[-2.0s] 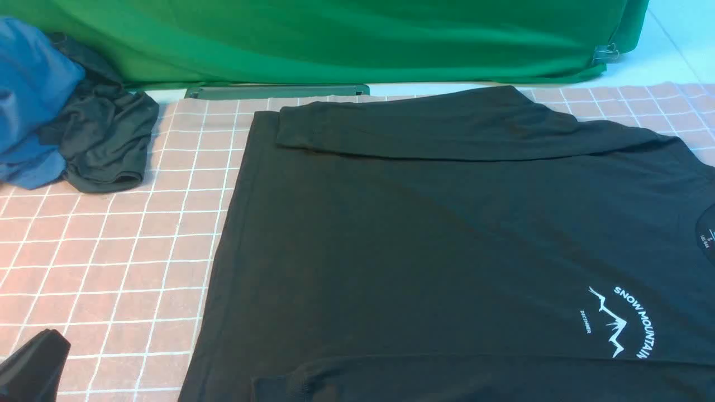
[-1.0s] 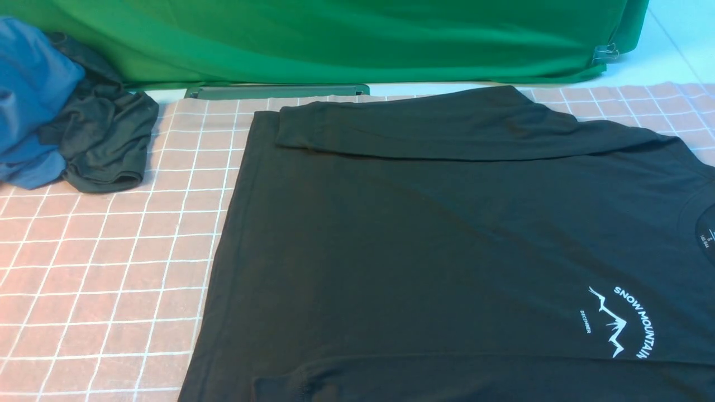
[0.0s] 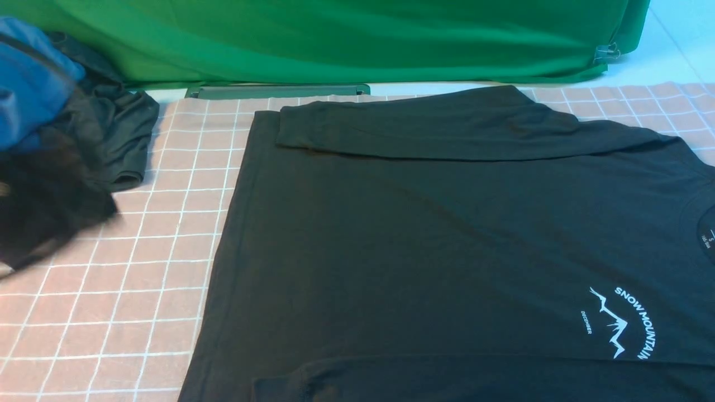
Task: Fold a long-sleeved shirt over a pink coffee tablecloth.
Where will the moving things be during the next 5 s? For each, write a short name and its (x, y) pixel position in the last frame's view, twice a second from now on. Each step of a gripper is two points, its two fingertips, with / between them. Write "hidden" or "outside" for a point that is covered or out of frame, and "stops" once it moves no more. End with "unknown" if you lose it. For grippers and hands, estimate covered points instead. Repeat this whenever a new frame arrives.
robot's left gripper: (105, 215)/(106, 214) (254, 383)/(255, 383) (241, 379)/(286, 383) (271, 391)/(275, 392) (274, 316)/(277, 317) (293, 157)/(296, 157) (284, 130)/(287, 129) (281, 118)/(290, 118) (332, 200)/(344, 200) (543, 355)/(558, 361) (529, 357)/(574, 377)
robot's right gripper: outside outside (671, 300)/(675, 299) (670, 291)/(674, 290) (670, 289)/(674, 289) (669, 290)/(674, 288) (668, 290)/(675, 288) (668, 291)/(675, 289) outside outside outside

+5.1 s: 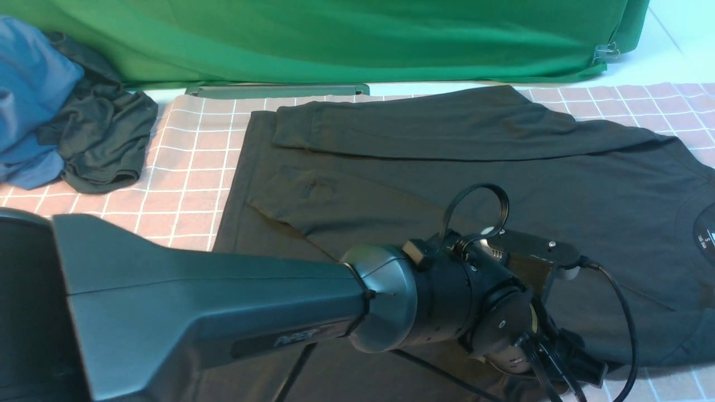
dark long-sleeved shirt: (450, 255) (451, 256) (451, 257) (458, 265) (458, 265) (460, 267) (462, 270) stops
robot's left gripper: (528, 358)/(571, 376) (548, 364)/(552, 365) outside outside outside outside outside outside (510, 384)/(520, 388) (270, 360)/(271, 359) outside
robot's right gripper: outside outside outside outside (706, 328)/outside outside outside outside outside outside outside

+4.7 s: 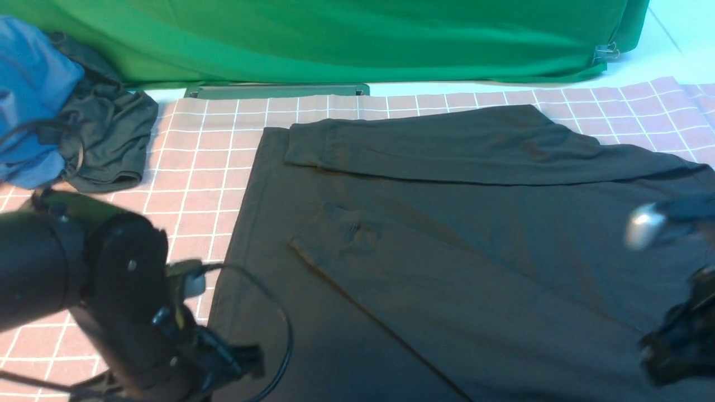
dark long-sleeved shirt: (460, 274) (460, 274) (458, 275) (452, 277) (445, 278) (439, 280) stops
robot's left gripper: outside outside outside outside outside/(158, 399) (223, 195)/(224, 195) (219, 180)/(247, 172) (245, 188)/(267, 183) (251, 157)/(253, 156) (218, 185)/(220, 185) (210, 270)/(213, 269)
robot's right gripper: (656, 369)/(659, 369) outside outside outside outside outside outside outside outside (615, 329)/(621, 326) (661, 289)/(668, 286)

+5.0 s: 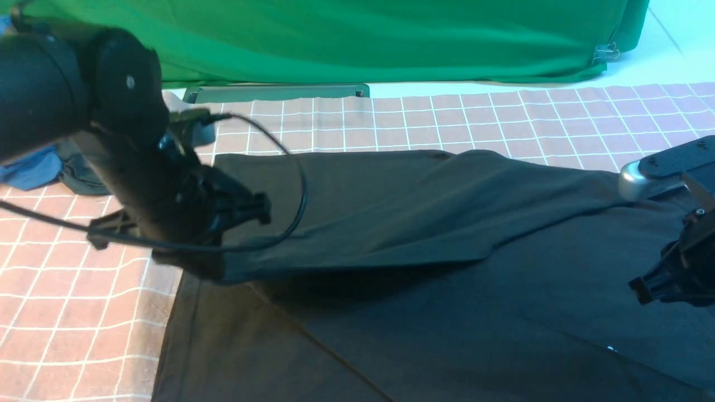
dark long-sleeved shirt: (439, 286) (439, 288) (439, 288) (439, 288) (439, 288) (439, 288) (439, 288) (439, 288) (439, 288) (433, 279) (435, 256)
robot's left gripper: (210, 270)/(213, 269) (202, 293)/(205, 292) (172, 310)/(206, 307) outside outside outside outside outside outside (163, 276)/(166, 275) (170, 150)/(172, 148)
robot's right gripper: (661, 289)/(668, 286) (662, 289)/(668, 287) (661, 289)/(669, 286) (664, 295)/(672, 292) (655, 281)/(663, 277) (667, 299)/(675, 295) outside outside outside (607, 340)/(610, 333) (568, 195)/(572, 190)

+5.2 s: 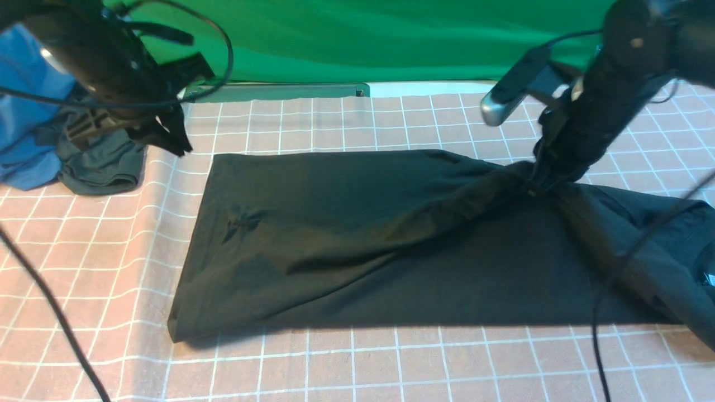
dark long-sleeved shirt: (437, 247) (437, 247) (437, 247) (436, 245) (430, 222) (433, 219) (437, 220) stops
robot's left gripper: (184, 150)/(186, 149) (221, 209)/(231, 206) (226, 225)/(255, 219) (233, 204)/(235, 204) (191, 121)/(193, 120) (195, 121)/(198, 121) (179, 99)/(196, 94) (280, 161)/(281, 161) (294, 237)/(295, 237) stops
robot's right gripper: (540, 183)/(543, 179) (535, 205)/(538, 201) (534, 203)/(537, 200) (532, 197)/(536, 193) (519, 153)/(523, 149) (498, 145)/(506, 137) (569, 122)/(587, 109) (639, 251)/(651, 245) (593, 300)/(617, 291) (688, 200)/(692, 199) (669, 172)/(677, 169)

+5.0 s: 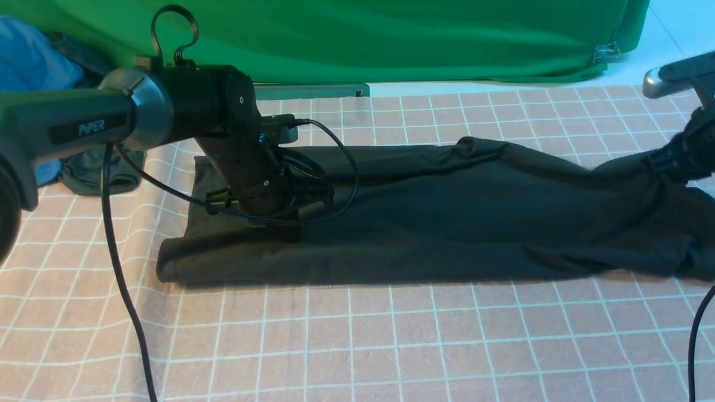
robot's left gripper: (292, 238)/(293, 238) (285, 226)/(286, 226) (278, 256)/(279, 255) (278, 254)/(279, 254) (279, 254)/(280, 254) (256, 177)/(257, 177) (292, 184)/(293, 184) (270, 151)/(271, 151) (195, 139)/(202, 139) (207, 166)/(232, 163) (216, 141)/(218, 141)
robot's right gripper: (669, 172)/(677, 169) (712, 198)/outside (704, 268)/outside (705, 267)/(713, 268) outside outside (579, 140)/(582, 140) (495, 153)/(497, 152) (496, 160)/(499, 159) (495, 160)/(499, 159) (500, 146)/(506, 144)

